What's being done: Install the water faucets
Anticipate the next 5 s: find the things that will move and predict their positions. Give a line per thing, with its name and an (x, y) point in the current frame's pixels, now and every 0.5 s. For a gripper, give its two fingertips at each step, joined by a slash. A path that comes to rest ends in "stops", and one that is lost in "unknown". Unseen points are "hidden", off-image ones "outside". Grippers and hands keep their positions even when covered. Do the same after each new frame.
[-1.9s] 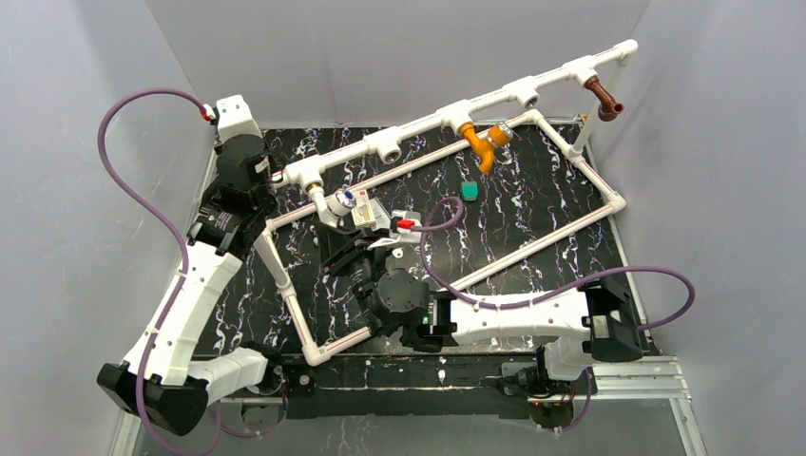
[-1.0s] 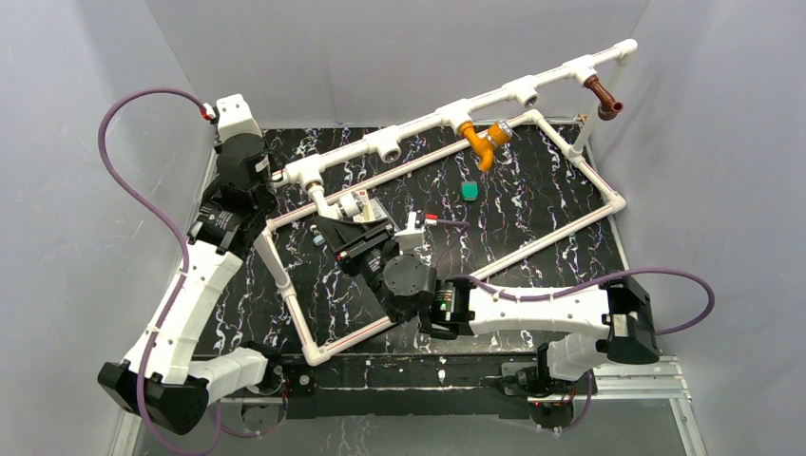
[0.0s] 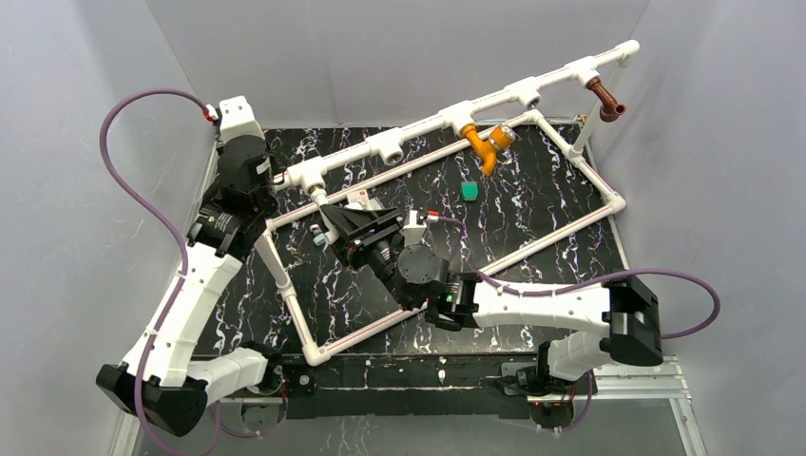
robot's right gripper: (325, 205)/(323, 221) (313, 215)/(312, 234) (321, 240)/(328, 247) (336, 272)/(351, 251) (356, 263)/(374, 223) (345, 248)/(357, 215) (329, 232)/(339, 207) (326, 217)/(330, 210) (320, 217)/(330, 210) (320, 214)/(331, 213) (322, 210)/(324, 215)

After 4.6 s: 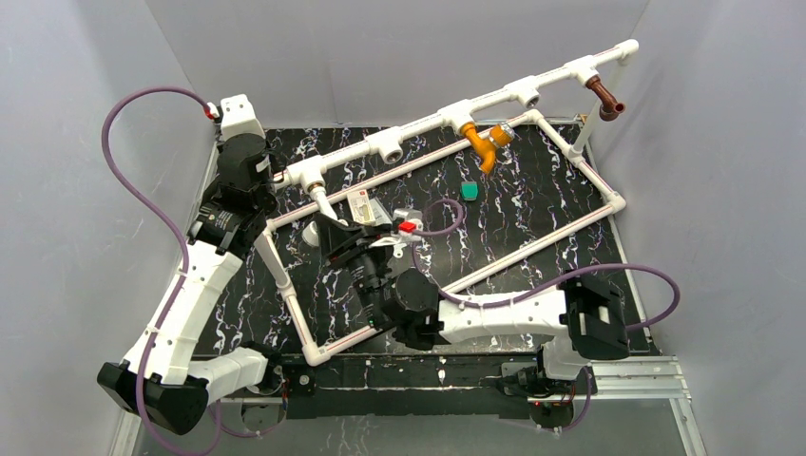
robot's right gripper: (320, 214)/(330, 214) (322, 209)/(324, 215) (325, 211)/(325, 219) (332, 208)/(332, 222) (336, 214)/(341, 224) (339, 228)/(356, 221) (341, 244)/(367, 208) (353, 241)/(359, 205) (337, 231)/(325, 212) (325, 224)/(318, 212) (320, 220)/(319, 213)

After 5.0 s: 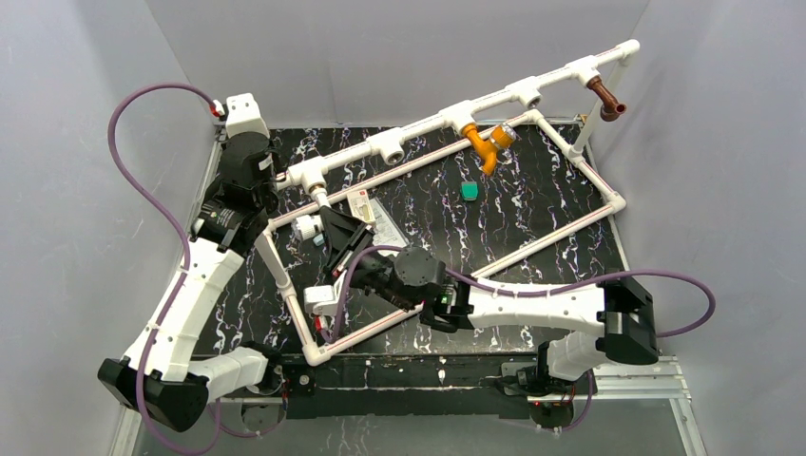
white plastic faucet: (317, 217) (320, 210) (331, 209) (334, 213) stops
robot's right gripper: (319, 219)/(319, 212) (321, 212)/(331, 204) (326, 208)/(336, 206) (331, 208)/(333, 213) (332, 209)/(332, 216) (342, 204)/(341, 219) (344, 213)/(349, 227) (346, 243)/(368, 233) (352, 272)/(373, 233) (372, 239)/(384, 207) (349, 235)/(353, 208)

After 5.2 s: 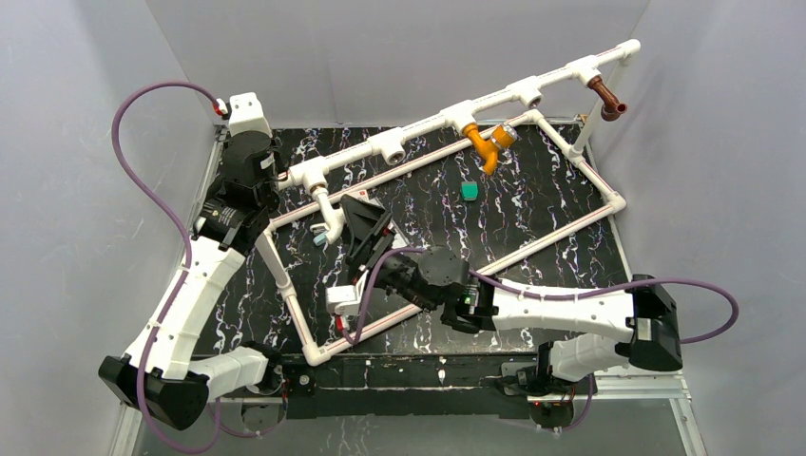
robot's right gripper: (339, 226)/(341, 201) (330, 219)/(331, 211) (326, 218)/(333, 207) (323, 219)/(336, 211) (323, 212)/(329, 214) (324, 210)/(326, 216) (324, 205)/(328, 216) (335, 217)/(343, 229) (348, 235)/(366, 230) (352, 250)/(376, 218) (360, 247)/(365, 212)

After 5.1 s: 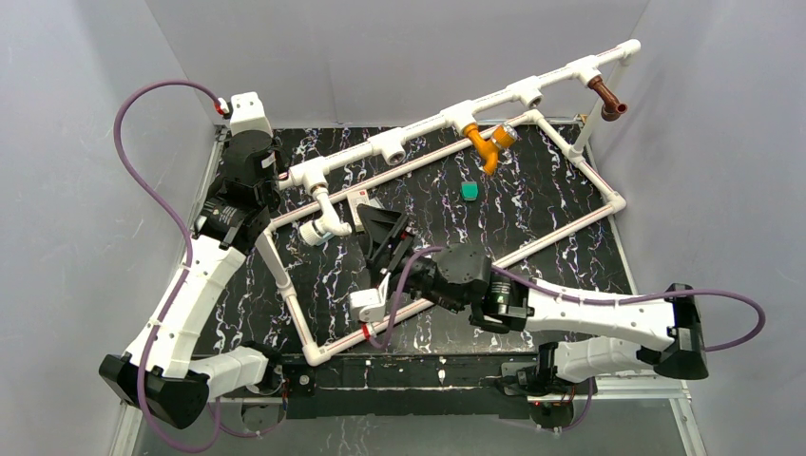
robot's right gripper: (357, 238)/(357, 210) (337, 232)/(327, 212) (327, 229)/(320, 215) (323, 221)/(324, 214) (322, 217)/(331, 208) (326, 213)/(335, 211) (328, 213)/(330, 218) (328, 214)/(330, 220) (333, 227)/(340, 238) (333, 245)/(350, 241) (348, 265)/(370, 232)

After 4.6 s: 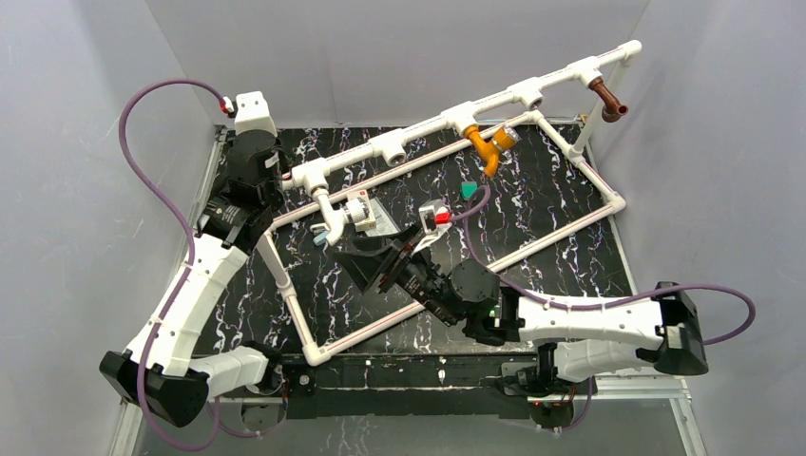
robot's right gripper: (335, 253)/(354, 240) (353, 267)/(373, 230) (355, 252)/(359, 221) (336, 235)/(331, 216) (331, 227)/(328, 215) (328, 219)/(328, 213) (323, 218)/(332, 210) (321, 219)/(334, 213) (327, 216)/(332, 219) (328, 218)/(331, 223) (340, 218)/(342, 227)

